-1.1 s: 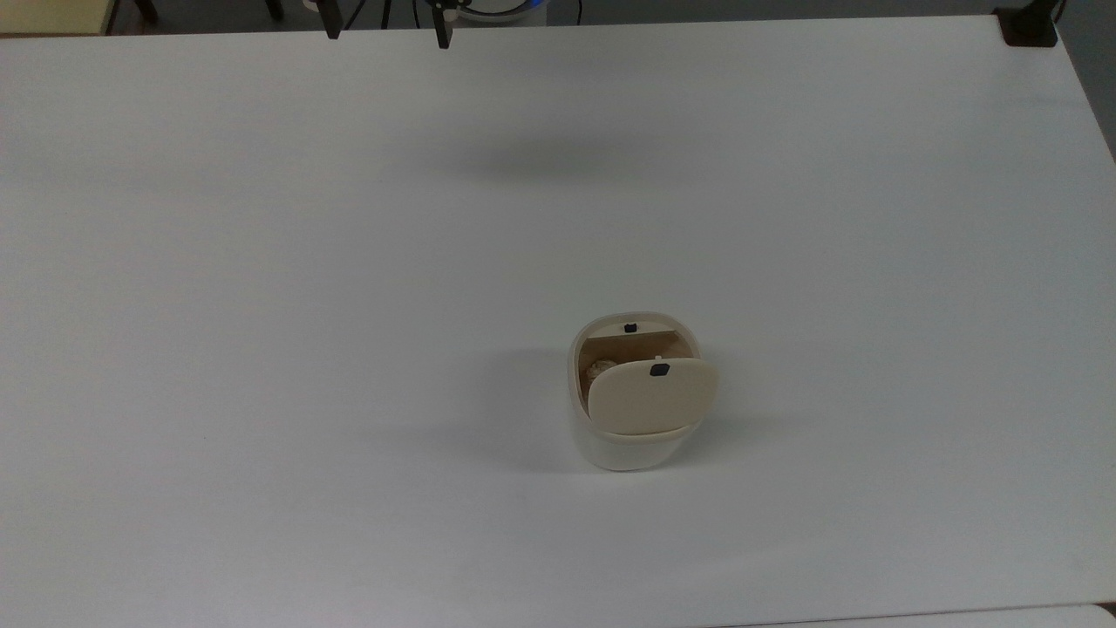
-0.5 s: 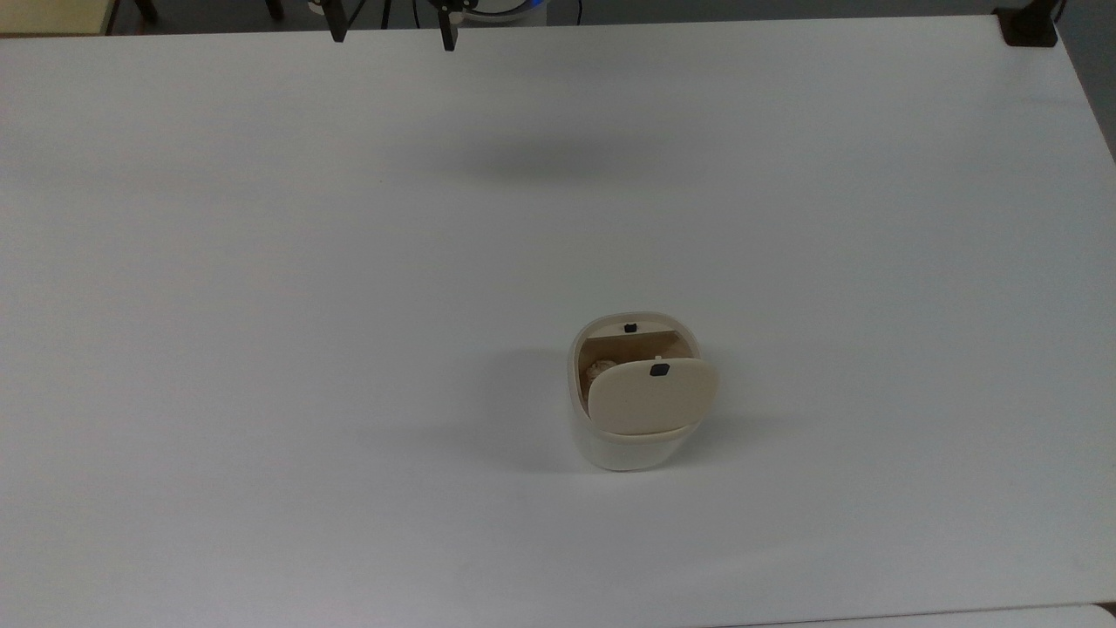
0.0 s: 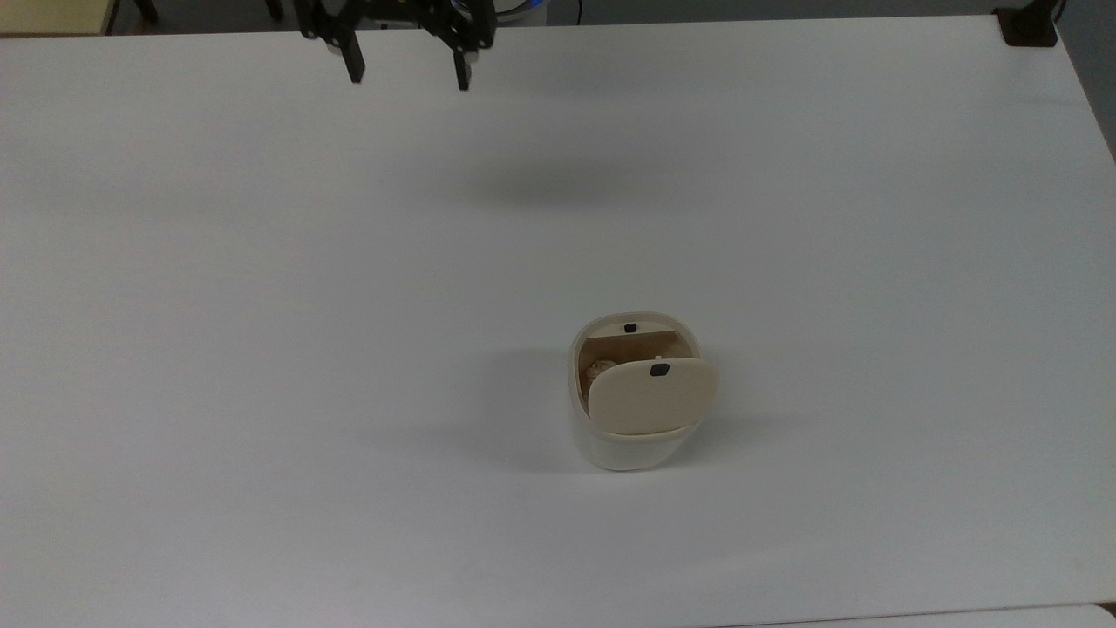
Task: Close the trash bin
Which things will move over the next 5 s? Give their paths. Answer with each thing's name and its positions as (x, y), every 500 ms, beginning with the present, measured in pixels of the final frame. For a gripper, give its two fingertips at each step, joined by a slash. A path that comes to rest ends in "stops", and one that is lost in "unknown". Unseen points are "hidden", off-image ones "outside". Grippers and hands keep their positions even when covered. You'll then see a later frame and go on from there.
gripper: (364, 78)/(462, 85) (477, 196)/(547, 207) (584, 301)/(585, 301) (611, 354)/(612, 355) (644, 365)/(645, 366) (646, 368)/(646, 368) (653, 364)/(653, 365) (662, 395)/(663, 395) (680, 400)/(680, 400) (672, 393)/(672, 393) (650, 365)/(651, 365)

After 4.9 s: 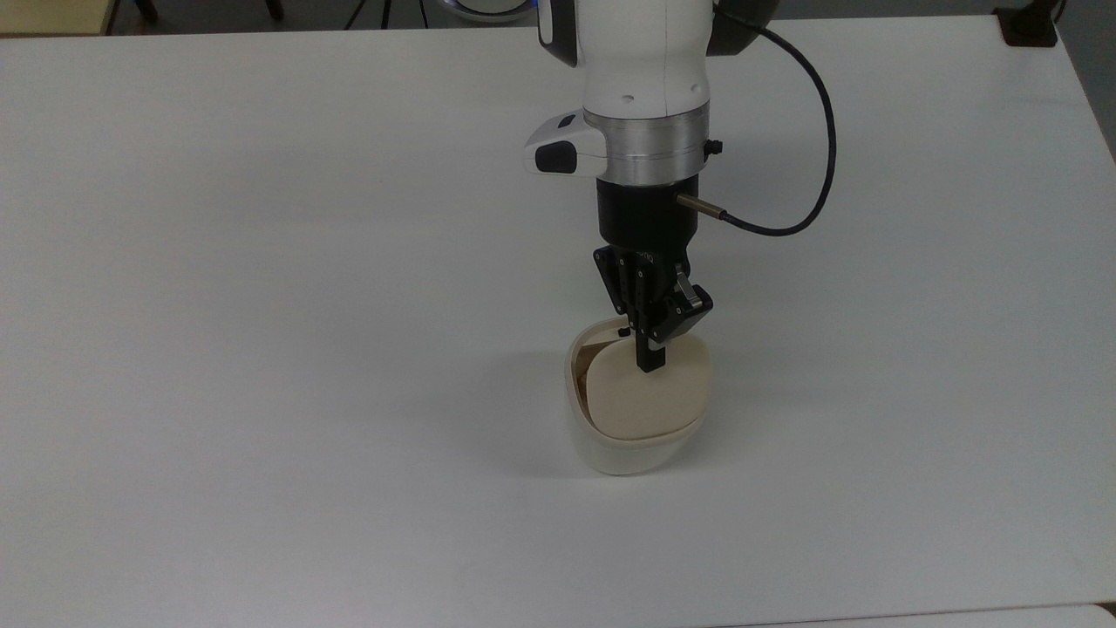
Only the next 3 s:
gripper: (653, 368)/(653, 368) (636, 352)/(636, 353) (630, 350)/(631, 351) (630, 349)/(631, 349) (610, 315)/(610, 315) (511, 128)/(540, 147) outside/(493, 17)

